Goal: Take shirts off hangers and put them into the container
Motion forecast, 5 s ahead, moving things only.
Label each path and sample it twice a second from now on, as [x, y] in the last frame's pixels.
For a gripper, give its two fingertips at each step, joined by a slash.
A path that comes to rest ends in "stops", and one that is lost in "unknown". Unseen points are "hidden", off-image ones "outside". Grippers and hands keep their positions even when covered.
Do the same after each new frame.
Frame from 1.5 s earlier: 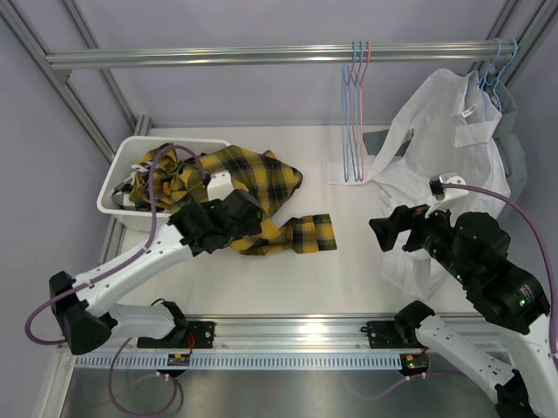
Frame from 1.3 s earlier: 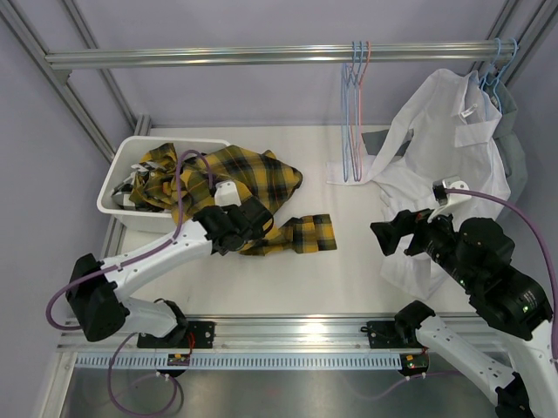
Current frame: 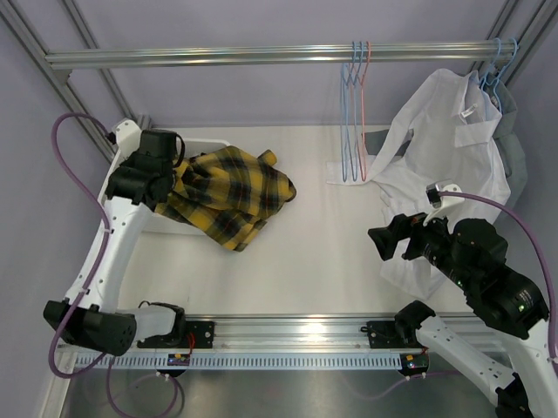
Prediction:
yellow plaid shirt: [213, 192] [211, 192] [209, 192] [208, 192] [208, 192] [208, 191] [208, 190] [207, 189] [202, 186] [196, 184] [191, 183]
robot's left gripper: [152, 175]/[152, 175] [148, 187]/[150, 185] [139, 196]/[155, 186] [134, 176]/[162, 156] [197, 232]/[228, 218] [215, 235]/[243, 220] [216, 227]/[233, 217] [221, 222]/[223, 221] [208, 190]/[209, 189] [171, 176]/[173, 175] [174, 188]/[176, 187]
robot's right gripper: [370, 229]/[401, 220] [367, 228]/[398, 220] [365, 226]/[396, 219] [364, 227]/[395, 218] [359, 233]/[387, 221] [362, 238]/[390, 224] [364, 241]/[392, 225] [364, 242]/[392, 226] [359, 241]/[387, 225] [357, 236]/[385, 223] [351, 231]/[379, 221]

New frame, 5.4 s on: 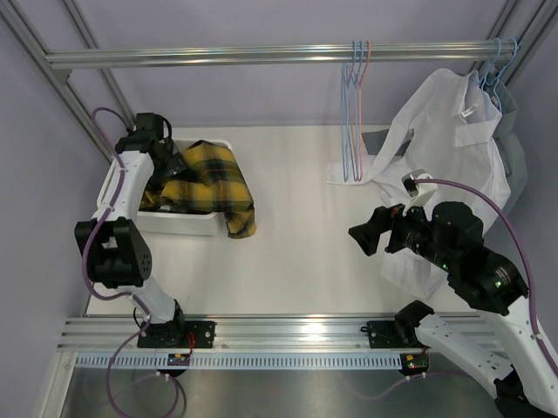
robot's left gripper: [154, 187]/[179, 174] [178, 173]/[214, 172] [230, 188]/[253, 211] [249, 191]/[260, 218] [235, 184]/[243, 209] [235, 188]/[235, 189] [199, 170]/[200, 170] [187, 194]/[189, 194] [179, 192]/[202, 188] [178, 184]/[212, 179] [209, 225]/[237, 213]
robot's right gripper: [350, 229]/[378, 219] [350, 233]/[377, 220] [351, 234]/[377, 220] [352, 237]/[379, 224] [351, 239]/[378, 226] stops

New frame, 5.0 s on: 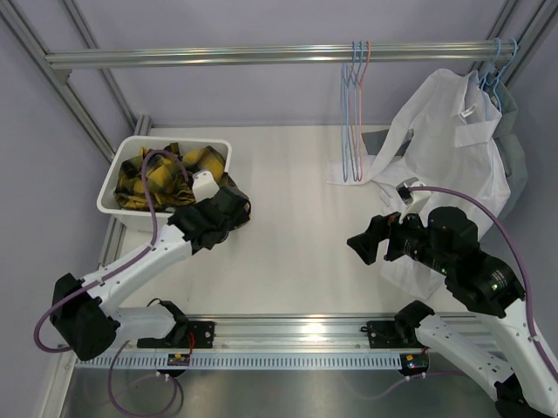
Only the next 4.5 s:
yellow plaid shirt: [182, 185] [181, 185] [180, 185] [176, 183] [172, 180] stops
robot's left gripper: [210, 225]/[238, 212] [223, 221]/[242, 210] [229, 214]/[235, 211] [234, 196]/[234, 196] [176, 174]/[176, 174] [184, 192]/[184, 192] [172, 193]/[192, 186] [147, 186]/[181, 173] [111, 235]/[148, 222] [93, 273]/[129, 254]
robot's right gripper: [349, 240]/[375, 228] [351, 242]/[377, 229] [351, 244]/[377, 231] [353, 244]/[378, 231] [351, 244]/[377, 231] [349, 243]/[375, 231] [347, 241]/[373, 229] [359, 236]/[386, 223] [407, 230]/[442, 225] [425, 237]/[462, 233]

